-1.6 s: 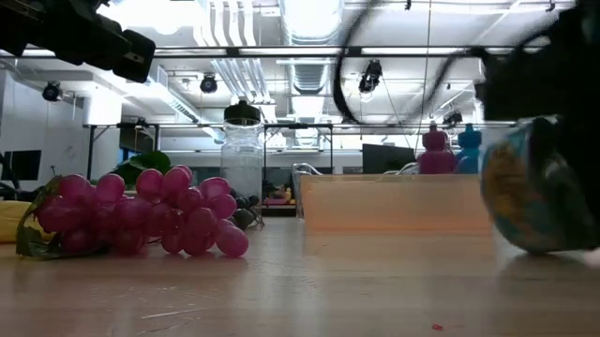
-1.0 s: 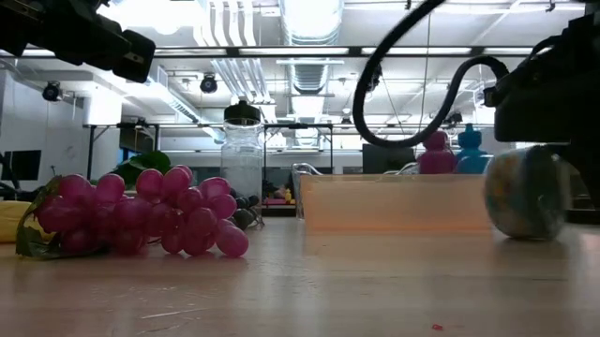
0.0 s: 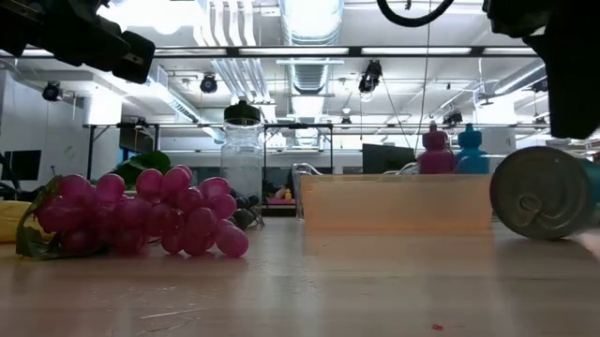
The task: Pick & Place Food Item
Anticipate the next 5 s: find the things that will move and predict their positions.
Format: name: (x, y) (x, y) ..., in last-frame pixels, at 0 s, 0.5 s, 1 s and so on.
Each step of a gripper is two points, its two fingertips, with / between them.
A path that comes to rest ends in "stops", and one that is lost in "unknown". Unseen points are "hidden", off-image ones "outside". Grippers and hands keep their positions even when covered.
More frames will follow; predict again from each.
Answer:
teal tin can: (548, 193) (533, 194) (517, 194) (504, 195) stops
robot's right gripper: (564, 136)/(581, 136) (545, 136)/(562, 134) (531, 143)/(557, 140) (514, 168)/(549, 162) (502, 168)/(540, 165) (481, 170)/(526, 172) (481, 188)/(521, 189) (491, 192)/(513, 192) stops

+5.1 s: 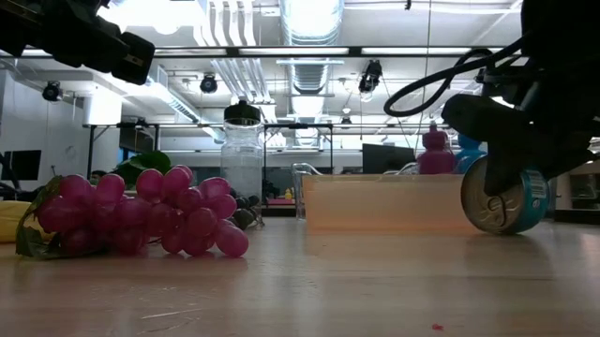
teal tin can: (504, 194) (504, 194) (503, 188) (481, 164) (445, 132) (418, 113) (426, 146) (434, 177) (436, 195) stops
robot's left gripper: (124, 53)/(123, 52) (123, 53)/(122, 53) (123, 54)/(122, 53) (122, 55)/(121, 55) (117, 64)/(116, 64) stops
robot's right gripper: (493, 195)/(512, 195) (494, 195)/(514, 196) (496, 193)/(516, 194) (461, 153)/(481, 157) (412, 81)/(430, 87) (406, 116)/(421, 115) (419, 151)/(434, 148) (420, 175)/(435, 172) (421, 192)/(438, 190) (420, 193)/(440, 191) (414, 191)/(443, 187)

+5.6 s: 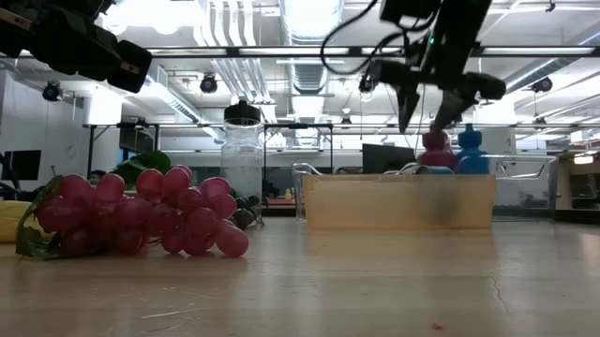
robot's left gripper: (117, 66)/(115, 65) (119, 67)/(118, 67) (121, 63)/(120, 62) (167, 55)/(166, 54) (197, 108)/(196, 108) (211, 155)/(208, 155) (214, 184)/(213, 188) (216, 199)/(213, 204) (216, 199)/(213, 203) (221, 184)/(217, 189) (222, 191)/(218, 197)
robot's right gripper: (402, 131)/(431, 134) (390, 86)/(410, 94) (413, 63)/(424, 74) stops

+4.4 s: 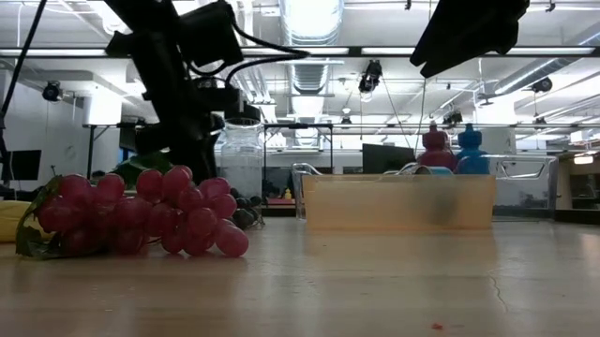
black grape bunch: (232, 208) (232, 208) (233, 208) (241, 196) (277, 142) (296, 81) (310, 80) (316, 124) (319, 152) (322, 165) (322, 176)
robot's left gripper: (217, 186)/(212, 191) (221, 189)/(216, 195) (217, 198)/(216, 199) (233, 180)/(233, 180) (268, 102)/(268, 102) (289, 52)/(289, 52) (307, 56)/(307, 56) (319, 101)/(319, 101) (319, 129)/(319, 129) (320, 135)/(320, 135) (319, 150)/(319, 150)

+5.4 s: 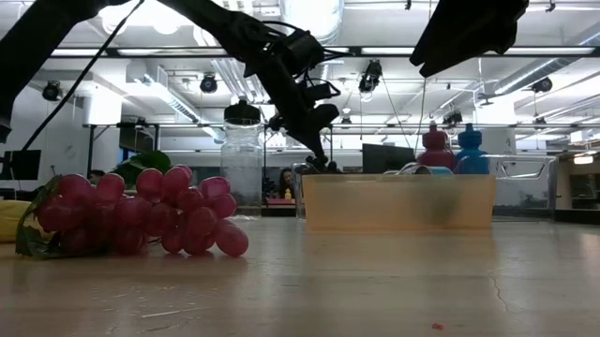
robot's left gripper: (320, 151)/(320, 151) (318, 150)/(323, 151) (314, 122)/(322, 122) (280, 54)/(285, 52) (236, 32)/(237, 27) (238, 60)/(239, 57) (238, 89)/(242, 86) (243, 93)/(247, 91) (246, 99)/(250, 97) stops

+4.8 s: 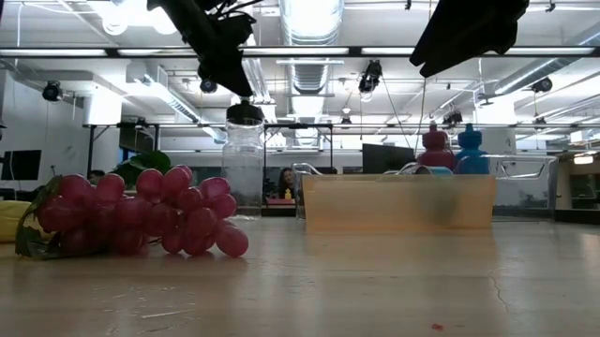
clear bottle with black cap: (243, 160) (242, 161) (243, 159) (242, 160) (247, 160) (252, 160) (259, 159) stops
robot's left gripper: (247, 99)/(250, 97) (244, 98)/(248, 97) (244, 97)/(252, 94) (242, 100)/(249, 98) (244, 106)/(248, 105) (245, 107)/(246, 106) (246, 104)/(246, 104) (244, 95)/(245, 95) (248, 91)/(251, 90) (258, 96)/(264, 92) (264, 106)/(271, 103)

